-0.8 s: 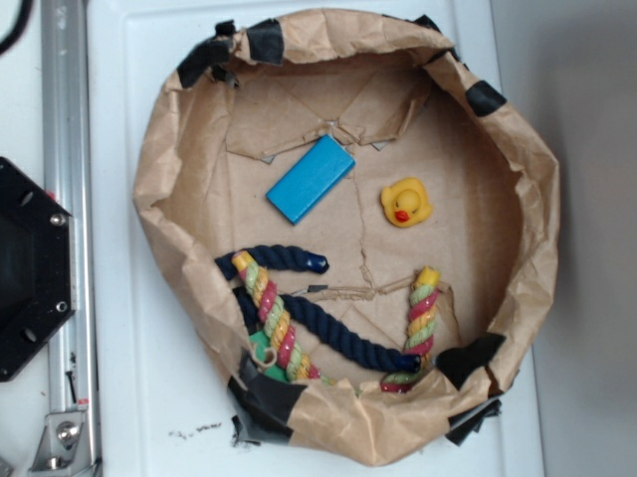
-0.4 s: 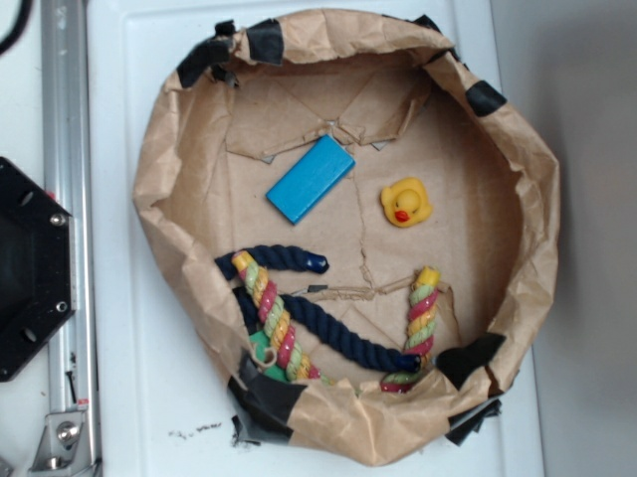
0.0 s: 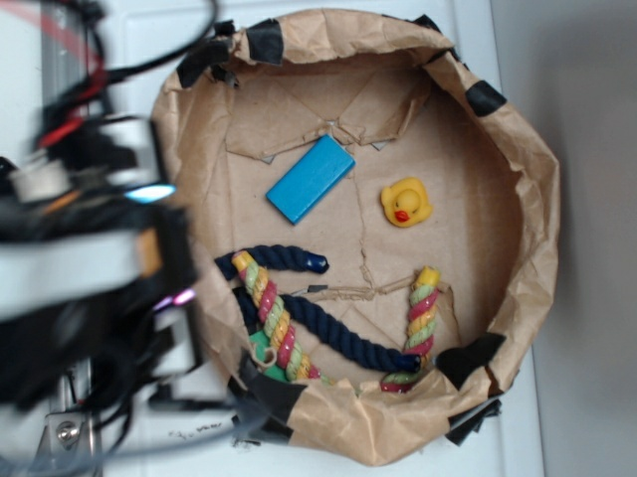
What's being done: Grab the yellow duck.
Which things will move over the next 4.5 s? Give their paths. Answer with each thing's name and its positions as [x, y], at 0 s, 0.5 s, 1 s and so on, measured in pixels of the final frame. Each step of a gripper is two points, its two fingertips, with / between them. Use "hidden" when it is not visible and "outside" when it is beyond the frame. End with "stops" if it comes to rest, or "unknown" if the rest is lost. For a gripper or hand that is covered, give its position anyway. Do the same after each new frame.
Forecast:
yellow rubber duck: [406, 203] [406, 203] [406, 203] [406, 203] [406, 203] hidden hidden hidden hidden [407, 176]
black robot gripper: [151, 193]/[173, 298] [218, 177]/[228, 281] [294, 154]/[290, 251] [356, 140]/[347, 227] [403, 139]/[394, 217] [413, 154]/[405, 232] [424, 166]/[417, 242] [418, 180]/[412, 230] [395, 185]/[389, 227] [405, 155]/[397, 203]

